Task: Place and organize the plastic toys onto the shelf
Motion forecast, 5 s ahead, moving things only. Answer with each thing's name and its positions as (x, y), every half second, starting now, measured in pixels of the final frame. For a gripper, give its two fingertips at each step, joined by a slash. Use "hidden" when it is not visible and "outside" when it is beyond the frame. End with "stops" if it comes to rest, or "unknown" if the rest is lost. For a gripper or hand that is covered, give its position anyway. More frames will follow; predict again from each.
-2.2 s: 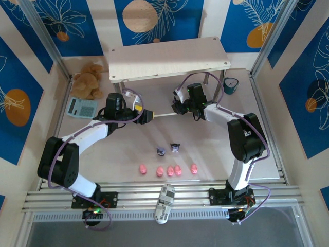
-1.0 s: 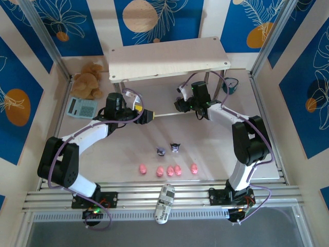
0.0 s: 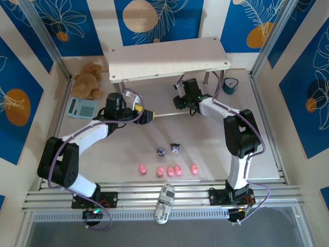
robot's left gripper: (143, 108)/(154, 113) (148, 114)/(159, 121) (159, 118)/(169, 132) (158, 116)/(168, 126) (161, 116)/(171, 128) (165, 121)/(169, 125) (160, 116)/(170, 128) (160, 115)/(170, 127) (158, 118)/(166, 128) (153, 124)/(158, 130) (143, 125)/(149, 131)
robot's right gripper: (176, 101)/(180, 100) (173, 111)/(177, 110) (171, 109)/(174, 109) (170, 119)/(173, 120) (169, 118)/(172, 119) (165, 120)/(169, 120) (163, 121)/(166, 122) (161, 121)/(164, 122) (158, 123)/(161, 123) (154, 126)/(156, 126) (145, 127)/(151, 128)

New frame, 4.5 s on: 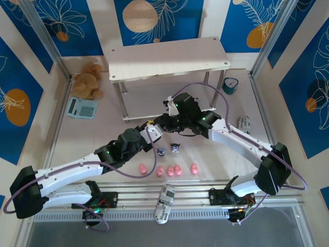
robot's left gripper: (153, 124)/(158, 130) (143, 125)/(148, 131) (140, 131)/(145, 135) (144, 136)/(149, 138) (145, 139)/(150, 141) (147, 139)/(153, 141) (144, 135)/(152, 138) (152, 137)/(160, 148) (155, 142)/(161, 154) (159, 146)/(163, 157) (161, 149)/(165, 158)
robot's right gripper: (153, 126)/(156, 126) (145, 127)/(151, 128) (164, 121)/(174, 123) (173, 120)/(182, 123) (173, 121)/(182, 123) (173, 121)/(182, 124) (172, 120)/(181, 123) (179, 120)/(188, 123) (182, 120)/(192, 122) stops

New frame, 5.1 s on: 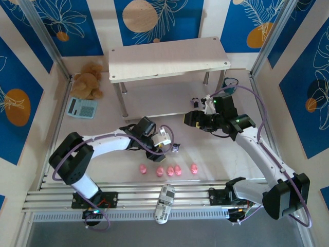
robot's left gripper: (162, 149)/(165, 158) (163, 151)/(165, 156) (163, 145)/(166, 150) (166, 124)/(170, 128) (174, 109)/(178, 112) (177, 105)/(181, 108) (177, 104)/(181, 106) (176, 103)/(181, 106) (175, 102)/(182, 106) stops
robot's right gripper: (184, 120)/(193, 123) (185, 120)/(194, 123) (187, 118)/(196, 122) (191, 117)/(200, 121) (195, 115)/(203, 120) (198, 114)/(206, 119) (200, 113)/(207, 118) stops

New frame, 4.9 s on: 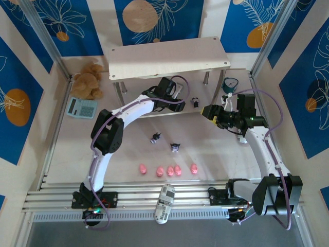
robot's left gripper: (173, 102)/(182, 106) (168, 105)/(176, 110) (166, 125)/(173, 136) (167, 138)/(172, 150) (171, 141)/(175, 153) (174, 140)/(177, 152) (174, 143)/(177, 154) (176, 146)/(178, 153) (177, 146)/(178, 151) (170, 128)/(172, 132) (169, 109)/(171, 114)

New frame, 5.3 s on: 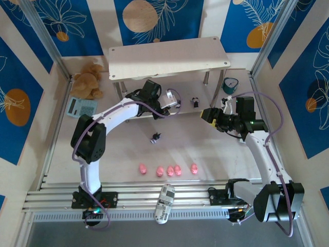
robot's left gripper: (166, 108)/(168, 113) (163, 106)/(165, 110) (162, 104)/(165, 108) (162, 102)/(165, 108) (160, 102)/(164, 110) (158, 98)/(166, 112) (152, 101)/(161, 115) (137, 106)/(152, 119) (145, 134)/(151, 139) (153, 131)/(160, 138) (153, 133)/(159, 140)

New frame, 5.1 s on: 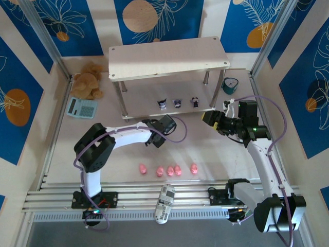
black-hooded figurine with lilac base: hidden hidden hidden (155, 135) hidden hidden (155, 135) (155, 135) hidden hidden (146, 116)
robot's left gripper: (153, 133)/(159, 140) (154, 135)/(157, 138) (151, 135)/(151, 135) (151, 127)/(155, 130) (151, 131)/(159, 138) (152, 130)/(159, 136) (155, 129)/(161, 135) (153, 132)/(159, 137) (155, 132)/(157, 134) (144, 126)/(147, 128) (147, 112)/(150, 114)

